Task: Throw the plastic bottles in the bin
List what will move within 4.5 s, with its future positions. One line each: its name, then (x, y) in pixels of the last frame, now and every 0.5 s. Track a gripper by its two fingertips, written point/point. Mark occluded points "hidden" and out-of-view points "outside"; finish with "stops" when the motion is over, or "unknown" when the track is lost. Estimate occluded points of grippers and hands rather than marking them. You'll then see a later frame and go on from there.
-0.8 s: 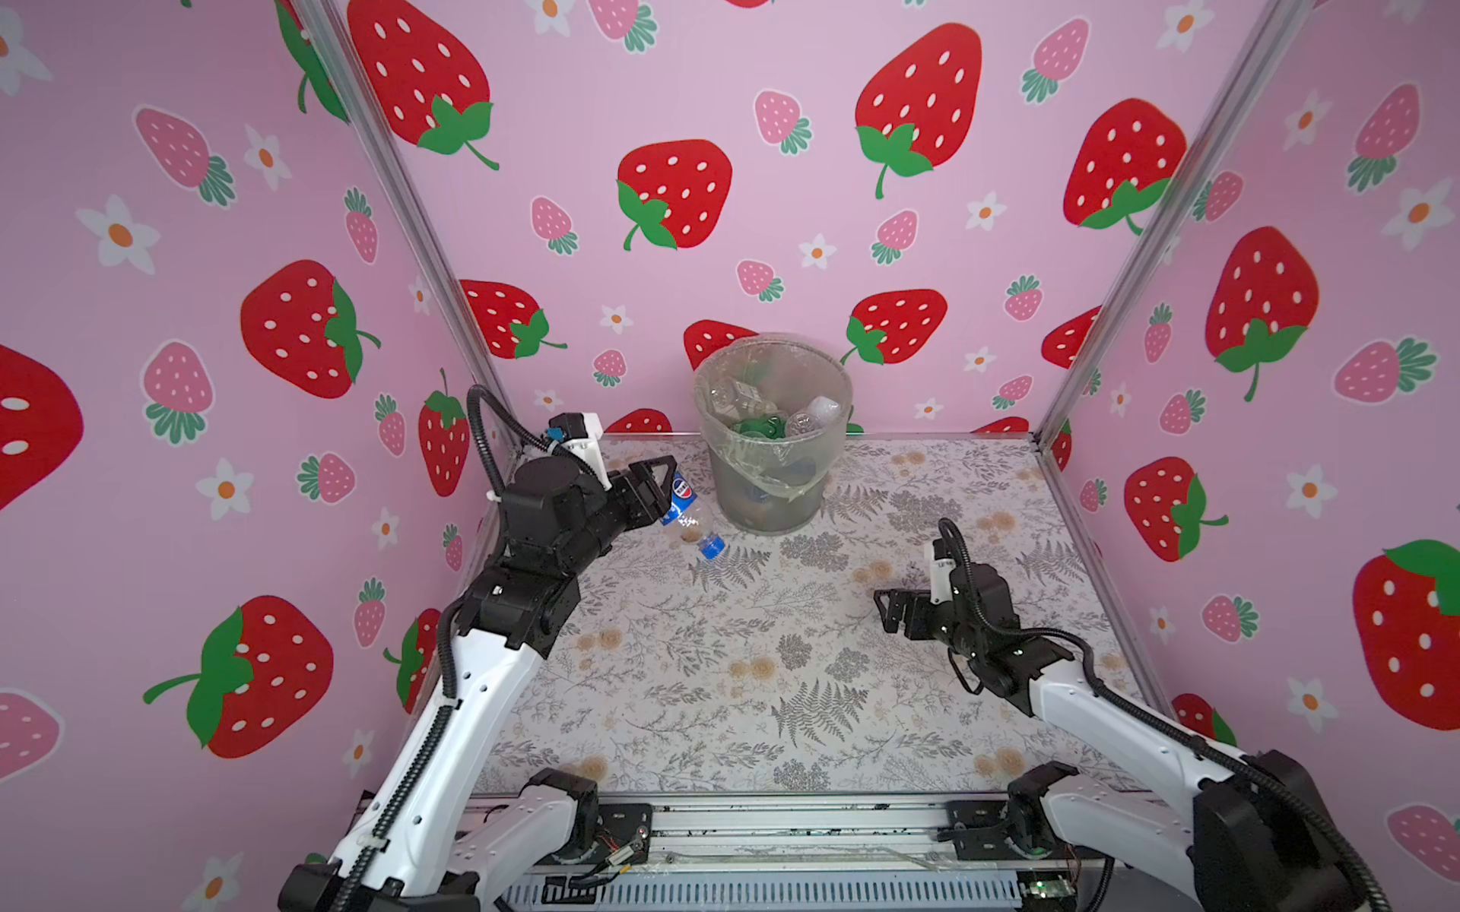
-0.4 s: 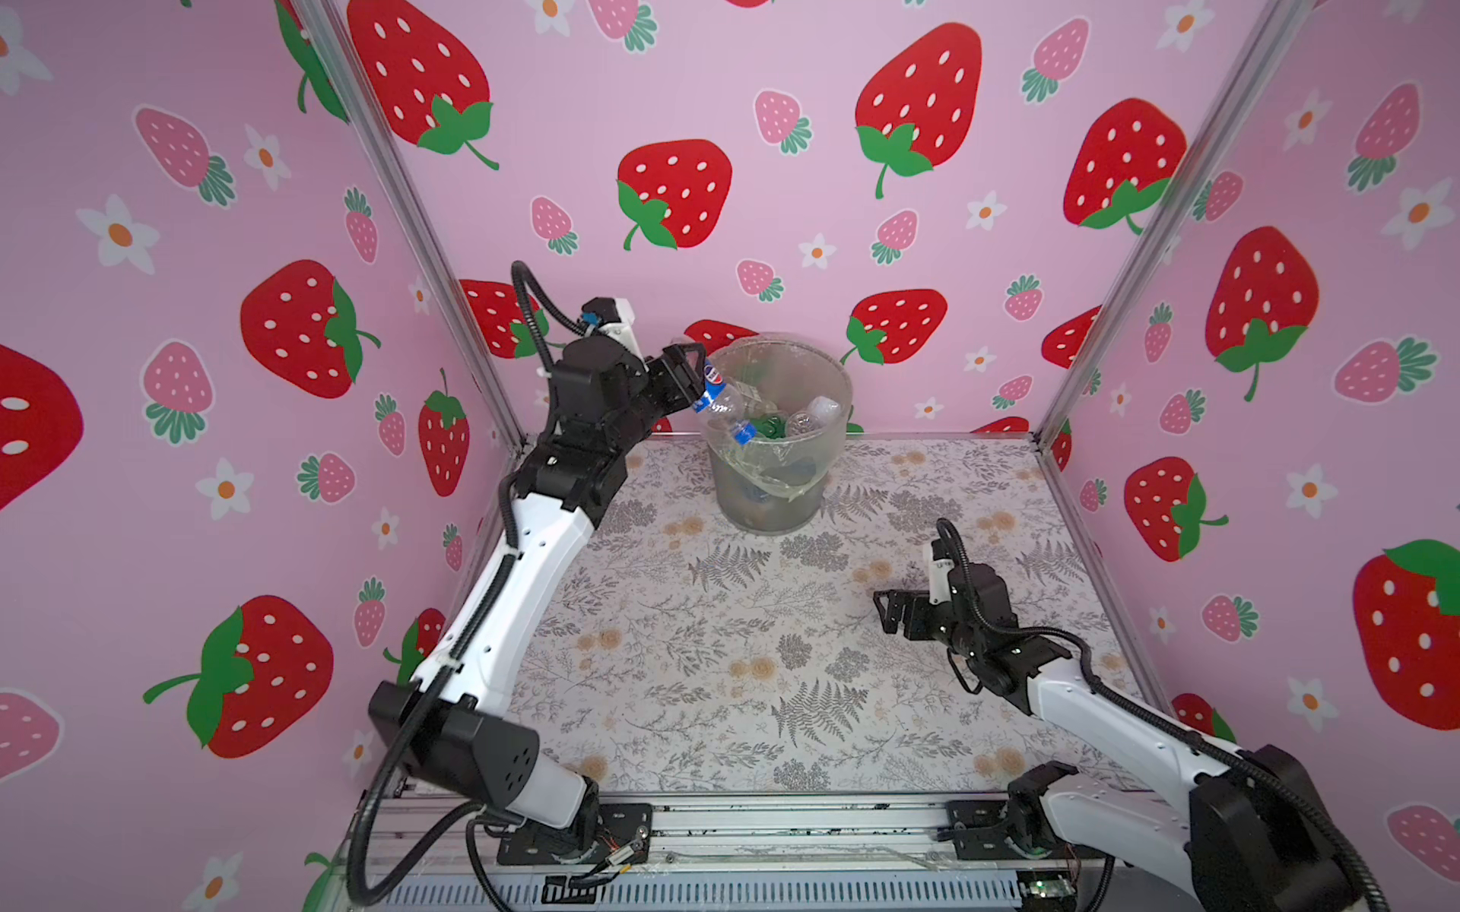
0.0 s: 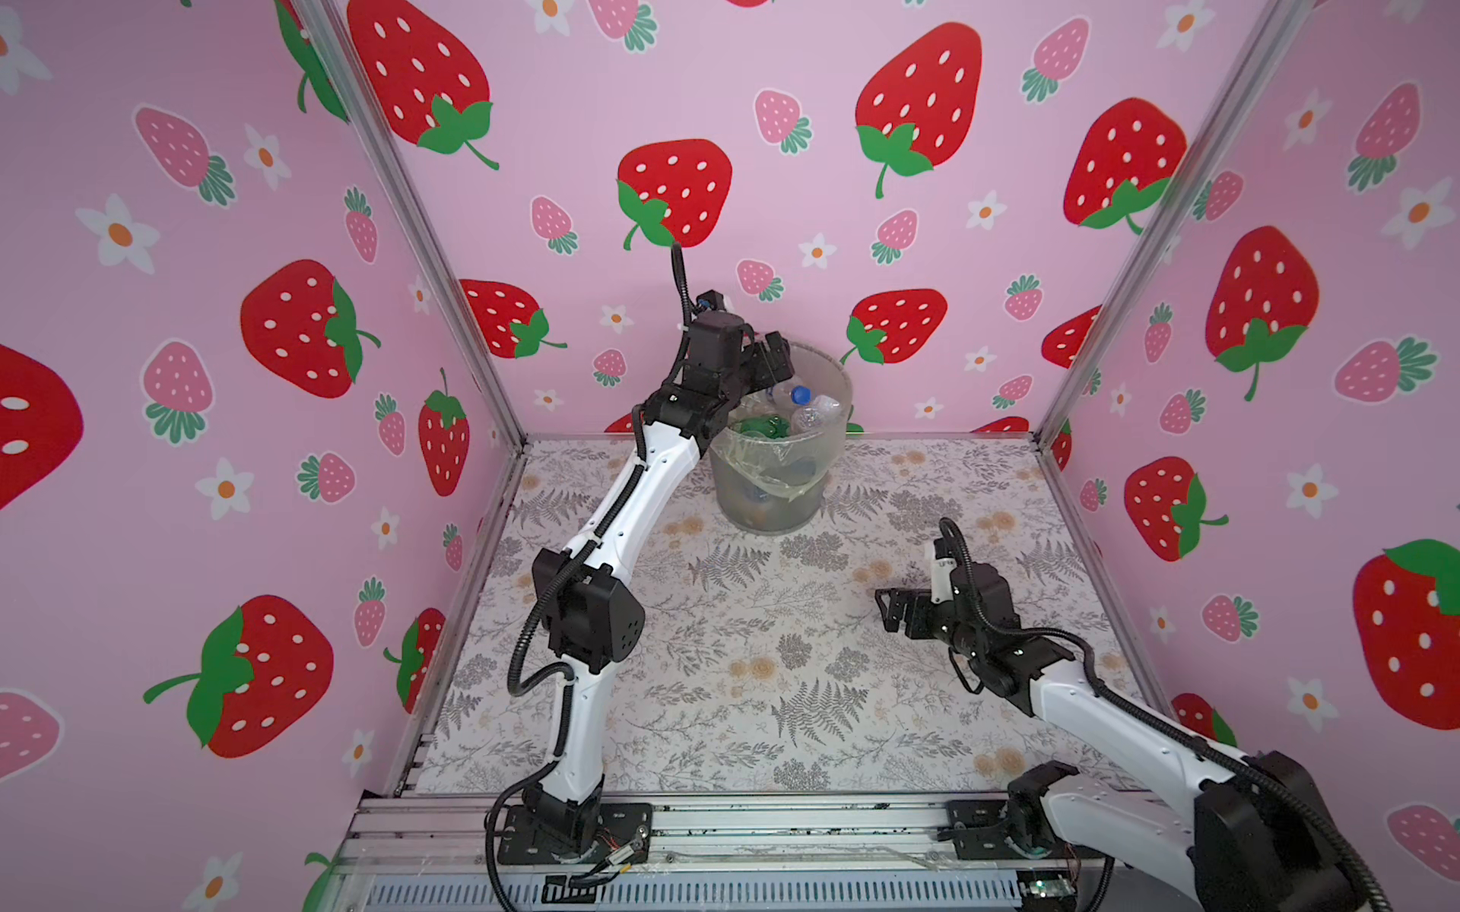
robot's left gripper: (737, 362)/(787, 343) (683, 332)/(743, 313) (646, 440)/(708, 431) (614, 517)/(674, 512) (590, 550)/(649, 545) (574, 562)/(629, 556) (579, 564)/(632, 561) (594, 562)/(643, 562) stops
robot's right gripper: (877, 589)/(924, 593) (876, 591)/(923, 595) (878, 586)/(926, 589) (894, 567)/(945, 571) (919, 549)/(976, 558) (932, 554)/(991, 563) (955, 549)/(1016, 561) (997, 534)/(1056, 556) (995, 561)/(1054, 579) (966, 546)/(1024, 551)

